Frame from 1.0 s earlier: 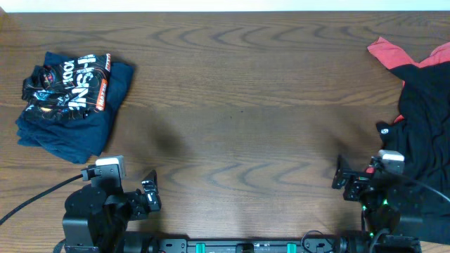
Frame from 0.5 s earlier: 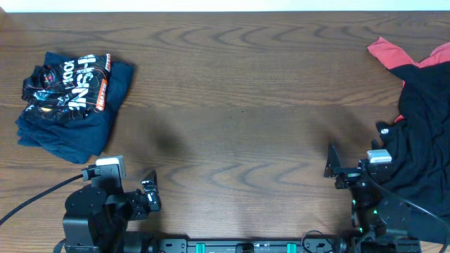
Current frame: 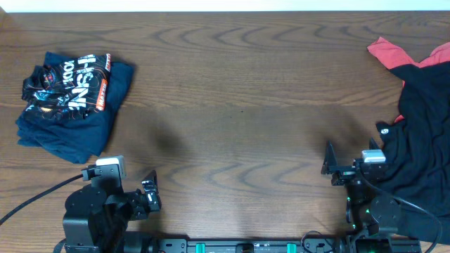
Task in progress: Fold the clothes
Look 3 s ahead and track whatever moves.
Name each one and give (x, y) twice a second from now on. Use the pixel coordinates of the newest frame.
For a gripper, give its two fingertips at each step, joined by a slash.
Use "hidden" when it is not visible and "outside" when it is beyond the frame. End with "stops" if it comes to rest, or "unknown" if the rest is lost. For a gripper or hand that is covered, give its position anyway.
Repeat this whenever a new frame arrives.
robot's left gripper: (114, 176)/(155, 172) (114, 176)/(155, 172) (114, 176)/(155, 172) (114, 176)/(155, 172) (113, 175)/(151, 169) (117, 149)/(155, 146) (119, 144)/(156, 142)

